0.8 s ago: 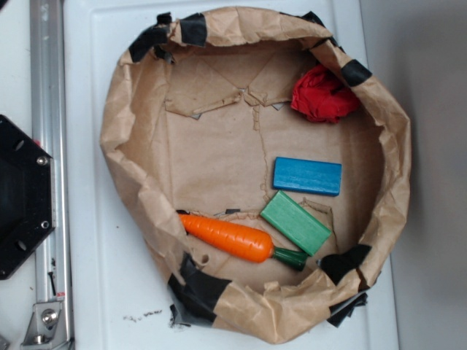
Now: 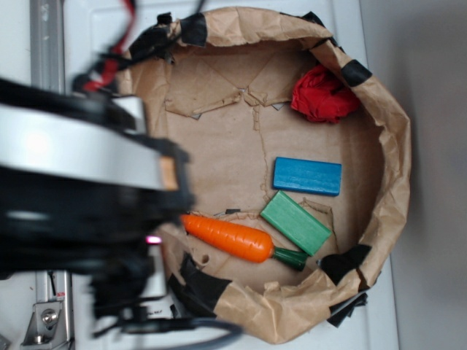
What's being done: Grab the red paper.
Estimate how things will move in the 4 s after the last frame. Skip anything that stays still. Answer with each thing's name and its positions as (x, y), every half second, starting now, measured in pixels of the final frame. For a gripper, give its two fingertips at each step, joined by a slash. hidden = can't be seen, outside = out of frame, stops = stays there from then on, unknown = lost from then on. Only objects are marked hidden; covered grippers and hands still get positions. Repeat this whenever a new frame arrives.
crumpled red paper: (325, 94) (325, 94) (325, 94) (325, 94) (326, 94) (330, 94) (343, 98) (308, 112) (269, 131)
robot's right gripper: (125, 131)/(136, 233) (262, 106)/(284, 181) (265, 102)/(288, 177) (271, 79)/(302, 144) (281, 69)/(311, 129) (290, 57)/(318, 114) (320, 52)/(342, 104) (302, 79)/(314, 127) (247, 96)/(258, 154)

